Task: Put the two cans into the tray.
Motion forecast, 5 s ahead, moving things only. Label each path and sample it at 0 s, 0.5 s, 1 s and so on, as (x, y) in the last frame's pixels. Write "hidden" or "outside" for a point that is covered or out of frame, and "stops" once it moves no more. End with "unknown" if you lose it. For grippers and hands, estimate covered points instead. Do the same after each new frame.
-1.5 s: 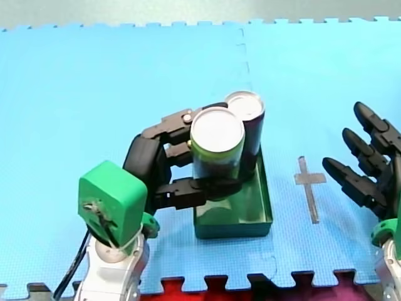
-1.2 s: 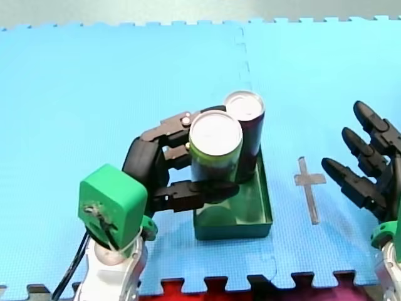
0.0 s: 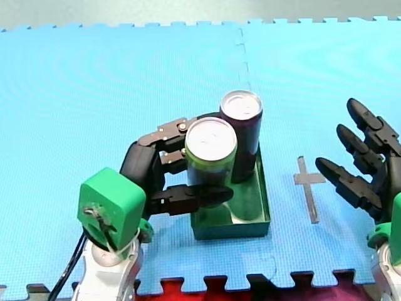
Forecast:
green can: (211, 164) (210, 168) (208, 176) (209, 178) (214, 178) (219, 178) (222, 177) (221, 177) (219, 177) stops
robot's left hand: (228, 166) (224, 174) (223, 182) (223, 183) (227, 187) (228, 191) (215, 189) (213, 186) (185, 177) (155, 158) (144, 148)
robot's right hand: (323, 142) (321, 141) (316, 142) (314, 143) (311, 141) (310, 140) (313, 138) (318, 138) (320, 140) (323, 142) (324, 144)

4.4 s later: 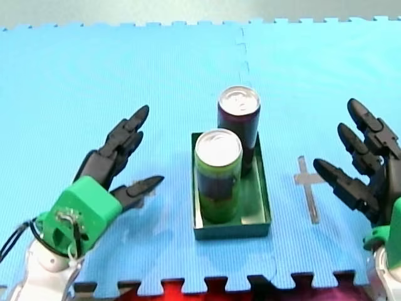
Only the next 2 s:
robot's left hand: (156, 159) (149, 150) (121, 142) (126, 147) (139, 161)
robot's right hand: (323, 142) (323, 144) (327, 143) (332, 145) (325, 153)

